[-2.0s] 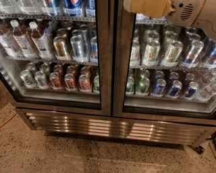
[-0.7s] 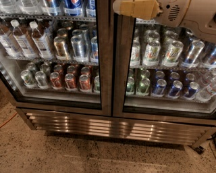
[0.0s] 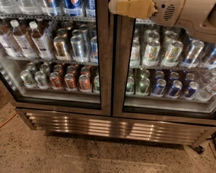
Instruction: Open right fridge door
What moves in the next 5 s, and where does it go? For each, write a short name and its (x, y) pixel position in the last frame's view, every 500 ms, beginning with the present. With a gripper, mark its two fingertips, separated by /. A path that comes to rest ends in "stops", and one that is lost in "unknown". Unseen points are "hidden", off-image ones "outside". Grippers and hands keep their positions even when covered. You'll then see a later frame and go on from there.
robot gripper: (110, 7)/(111, 4) (108, 7)/(109, 4) (104, 7)/(105, 4) (104, 7)/(105, 4) (105, 7)/(106, 4) (107, 3)/(109, 1) (113, 1)/(115, 0) (113, 1)/(115, 0) (114, 0)/(117, 0) (115, 0)/(117, 0) (111, 1)/(113, 0)

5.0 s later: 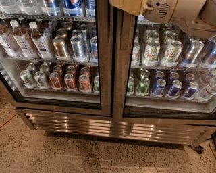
robot gripper: (111, 1)/(113, 0) (111, 1)/(113, 0) (111, 1)/(113, 0) (111, 1)/(114, 0) (111, 1)/(114, 0) (107, 3)/(109, 1) (106, 4)/(108, 1) (111, 9)/(112, 6) (120, 16)/(121, 12) (127, 20)/(128, 17) (129, 22)/(130, 19)

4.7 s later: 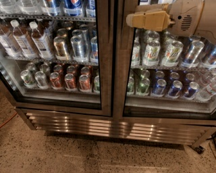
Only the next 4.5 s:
robot gripper: (128, 21)/(129, 18) (130, 23)/(131, 19) (130, 21)/(131, 18) (130, 19)/(131, 15) (133, 16)/(133, 13) (143, 12)/(143, 9) (148, 10)/(148, 6) (142, 15)/(142, 11) (135, 20)/(135, 16) (131, 23)/(131, 19)

